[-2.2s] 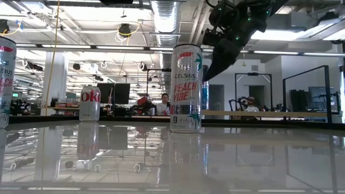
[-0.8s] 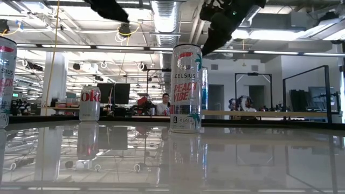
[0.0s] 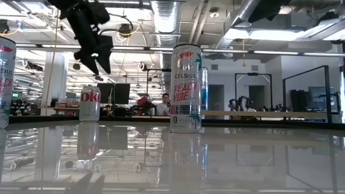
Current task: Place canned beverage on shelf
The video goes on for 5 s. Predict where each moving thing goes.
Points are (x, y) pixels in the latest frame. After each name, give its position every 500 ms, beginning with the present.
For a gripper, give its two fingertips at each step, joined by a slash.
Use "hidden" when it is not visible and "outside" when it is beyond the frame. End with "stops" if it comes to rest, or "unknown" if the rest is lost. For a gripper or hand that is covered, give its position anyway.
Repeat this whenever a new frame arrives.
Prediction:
silver Diet Coke can: (90, 104) (90, 104) (90, 104) (107, 82) (137, 43) (186, 17) (223, 43) (232, 66) (232, 82) stops
robot's left gripper: (98, 74)/(108, 73) (87, 90)/(98, 92) (86, 95)/(95, 97) (98, 79)/(105, 80) (132, 36)/(137, 34) (177, 11)/(183, 6) (217, 39)/(224, 36) (227, 65)/(233, 65) (223, 74)/(228, 75) stops
robot's right gripper: (249, 22)/(249, 22) (256, 17)/(255, 18) (264, 22)/(263, 23) (269, 20)/(269, 21) (266, 15)/(266, 15) (264, 12)/(264, 13) outside outside (260, 16)/(260, 16) (260, 36)/(260, 36) (262, 33)/(262, 33)

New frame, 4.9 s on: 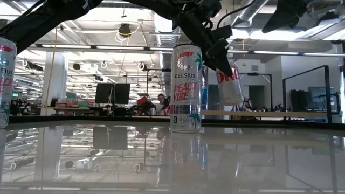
silver Diet Coke can: (230, 82) (233, 86) (233, 89) (233, 89) (233, 89) (231, 90) (226, 91) (223, 92) (222, 93) stops
robot's left gripper: (224, 73)/(230, 74) (228, 76)/(234, 77) (230, 76)/(236, 77) (230, 55)/(237, 54) (178, 37)/(181, 31) (148, 31)/(153, 28) (145, 29)/(149, 26) (144, 32)/(147, 31) (142, 36)/(146, 34) (142, 37)/(145, 35) (141, 39)/(144, 37)
robot's right gripper: (262, 33)/(262, 33) (262, 33)/(262, 33) (263, 32)/(263, 33) (267, 33)/(267, 33) (256, 57)/(256, 57) (236, 80)/(236, 80) (227, 80)/(227, 80) (218, 78)/(218, 79) (220, 93)/(220, 93) stops

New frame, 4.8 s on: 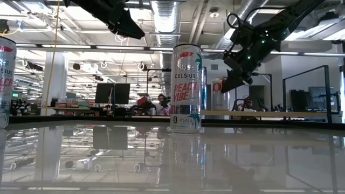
robot's left gripper: (141, 38)/(144, 36) (141, 39)/(143, 38) (143, 38)/(143, 35) (147, 31)/(145, 27) (151, 23)/(149, 17) stops
robot's right gripper: (221, 92)/(221, 92) (219, 87)/(220, 87) (226, 57)/(226, 58) outside outside stops

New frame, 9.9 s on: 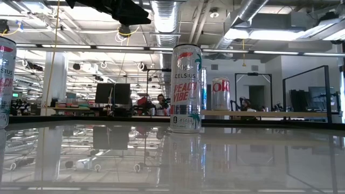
silver Diet Coke can: hidden (309, 37) (283, 54) (257, 71) (242, 86) (241, 89) (239, 89) stops
robot's left gripper: (151, 22)/(149, 16) (152, 23)/(151, 17) (153, 32)/(153, 30) (143, 22)/(143, 19) (143, 23)/(143, 21) (143, 23)/(143, 21) (143, 23)/(143, 21) (143, 23)/(143, 21) (142, 25)/(143, 22) (140, 30)/(141, 25) (140, 30)/(140, 26)
robot's right gripper: outside (322, 20)/(319, 32) (266, 54)/(262, 57) (248, 68)/(246, 68) (248, 82)/(244, 82) (248, 81)/(245, 82) (256, 79)/(251, 79) (262, 65)/(260, 65) (266, 77)/(269, 76) (256, 80)/(256, 80) (248, 81)/(248, 81)

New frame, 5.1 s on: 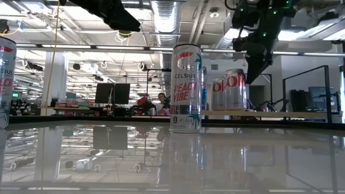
robot's left gripper: (140, 30)/(140, 26) (140, 29)/(141, 26) (141, 29)/(141, 25) (140, 30)/(140, 26) (141, 28)/(142, 24) (154, 29)/(148, 19) (171, 32)/(161, 19) (198, 31)/(195, 16) (198, 52)/(198, 41) (193, 64)/(191, 54) (184, 79)/(179, 73)
robot's right gripper: (247, 85)/(247, 85) (244, 83)/(244, 83) (243, 82)/(243, 82) (240, 82)/(241, 82) (244, 73)/(244, 73) (251, 54)/(251, 54) (256, 51)/(256, 52) (265, 50)/(264, 50) (266, 48)/(265, 49) (262, 45)/(261, 46) (256, 42)/(256, 43)

